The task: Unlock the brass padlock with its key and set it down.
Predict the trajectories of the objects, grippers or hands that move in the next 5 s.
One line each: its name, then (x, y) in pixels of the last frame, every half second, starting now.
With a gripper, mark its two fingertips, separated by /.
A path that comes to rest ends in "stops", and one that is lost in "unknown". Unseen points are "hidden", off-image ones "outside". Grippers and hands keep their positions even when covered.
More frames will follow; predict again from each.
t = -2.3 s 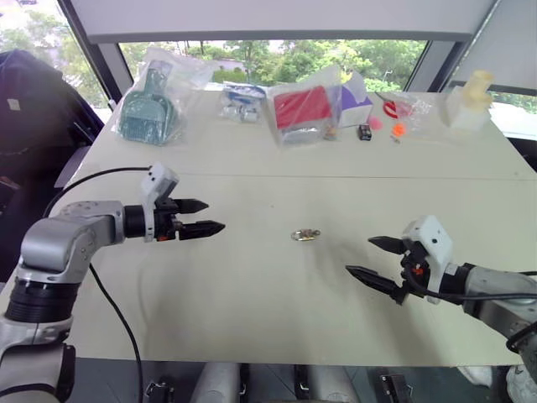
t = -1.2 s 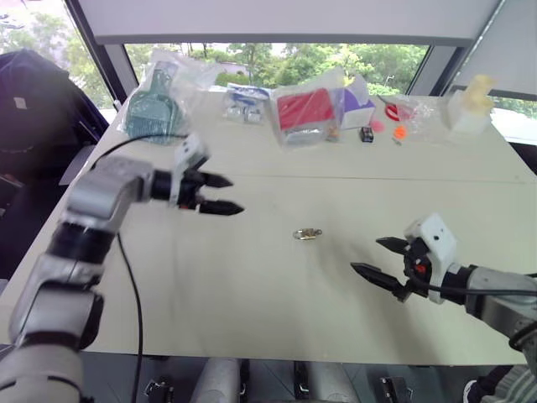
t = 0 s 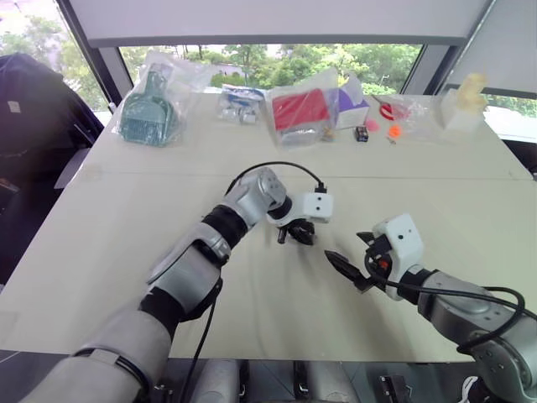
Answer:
brass padlock: hidden (282, 224) (279, 224) (277, 224) (294, 202) (305, 182) (305, 179) stops
small metal key: hidden (294, 223) (291, 223) (289, 224) (307, 203) (319, 183) (319, 180) (318, 180) (319, 180) stops
left gripper: (313, 232)/(313, 244) (299, 219)/(299, 242) (289, 211)/(289, 241) (285, 218)/(285, 237) (301, 199)/(302, 211) (314, 177)/(314, 190) (315, 173)/(313, 187) (314, 173)/(312, 188) (318, 172)/(315, 188) stops
right gripper: (356, 233)/(324, 250) (356, 231)/(326, 247) (357, 230)/(326, 245) (357, 231)/(326, 245) (348, 206)/(319, 216) (341, 181)/(317, 186) (337, 176)/(319, 177) (332, 174)/(320, 175) (326, 175)/(316, 176) stops

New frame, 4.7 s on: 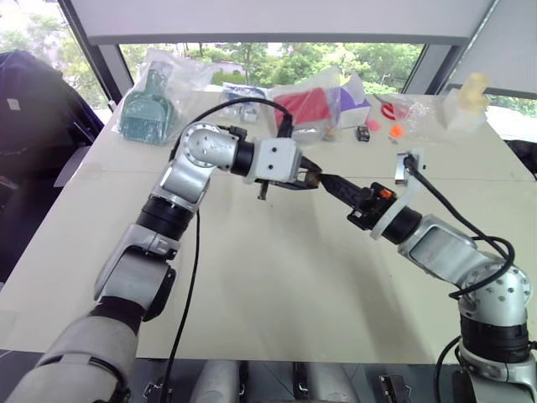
brass padlock: (309, 178) (306, 177) (310, 163) (311, 160) (314, 153) (311, 163) (309, 169) (317, 167) (320, 162) (311, 165) (303, 170)
small metal key: (322, 178) (321, 176) (324, 163) (325, 160) (330, 154) (327, 164) hidden hidden hidden hidden hidden
left gripper: (321, 170)/(318, 186) (319, 170)/(315, 186) (322, 156)/(320, 172) (323, 151)/(320, 168) (328, 144)/(324, 162) (324, 156)/(320, 173) (323, 162)/(318, 179) (284, 127)/(293, 163) (285, 127)/(299, 155) (292, 128)/(307, 153) (295, 128)/(312, 154)
right gripper: (324, 175)/(319, 175) (322, 174)/(319, 174) (326, 160)/(322, 161) (342, 152)/(337, 153) (332, 165)/(323, 166) (324, 167)/(312, 169) (315, 166)/(308, 169) (321, 166)/(316, 168) (323, 161)/(319, 162) (314, 164)/(310, 166) (307, 169)/(302, 170)

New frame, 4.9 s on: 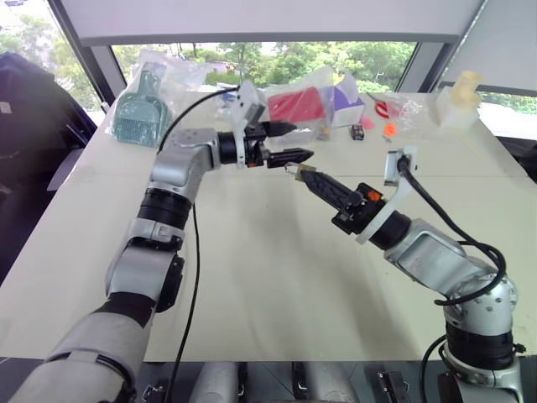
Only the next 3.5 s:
brass padlock: (301, 171) (311, 163) (312, 162) (308, 164) (306, 166) (304, 168) (311, 173) (324, 181)
left gripper: (297, 127)/(315, 153) (287, 135)/(301, 161) (285, 139)/(298, 163) (289, 140)/(301, 164) (288, 143)/(299, 168) (288, 146)/(297, 172) (276, 156)/(286, 182) (257, 176)/(266, 201)
right gripper: (305, 170)/(300, 171) (314, 163)/(310, 164) (314, 161)/(310, 163) (310, 163)/(306, 165) (308, 165)/(304, 167) (307, 167)/(302, 169) (313, 173)/(309, 175) (326, 181)/(322, 183)

